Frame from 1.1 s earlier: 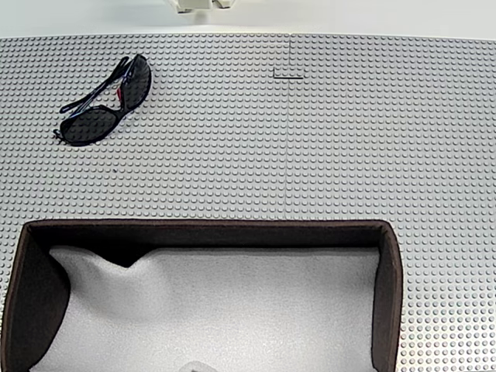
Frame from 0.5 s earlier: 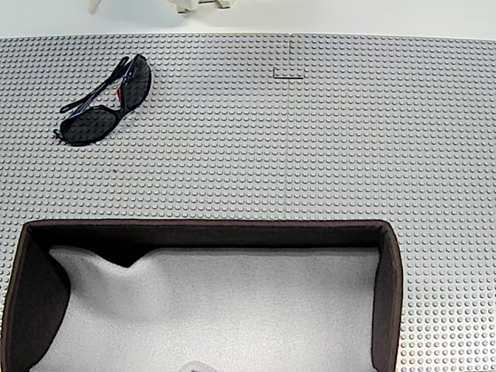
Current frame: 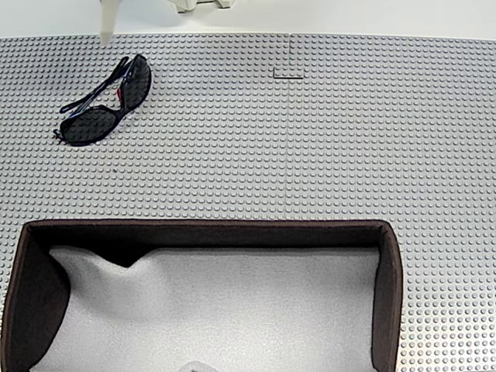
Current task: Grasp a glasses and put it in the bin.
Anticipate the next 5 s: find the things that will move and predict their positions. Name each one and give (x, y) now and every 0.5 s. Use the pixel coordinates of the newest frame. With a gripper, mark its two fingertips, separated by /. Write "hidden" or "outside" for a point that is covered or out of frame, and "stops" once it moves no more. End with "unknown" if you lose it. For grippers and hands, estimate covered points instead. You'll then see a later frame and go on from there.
black sunglasses with pink accents: (107, 102) (107, 102) (107, 102) (97, 92) (87, 82) (78, 72) (73, 93) (78, 133) (84, 172) (100, 216) (131, 266)
white robot gripper: (105, 44)/(106, 38) (145, 68)/(127, 45) (140, 87)/(124, 67) (132, 82)/(121, 69) (124, 78)/(118, 69) (115, 80)/(114, 73) (100, 100)/(102, 93) (101, 115)/(104, 106) (103, 129)/(106, 120) (109, 123)/(112, 113) (120, 87)/(123, 76)

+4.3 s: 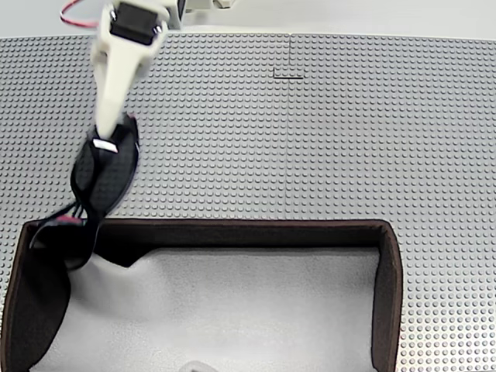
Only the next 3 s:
black sunglasses with pink accents: (87, 196) (119, 246) (150, 295) (182, 345) stops
white robot gripper: (104, 137)/(107, 128) (116, 101)/(119, 91) (128, 65)/(130, 54) (139, 29)/(142, 17) outside outside outside

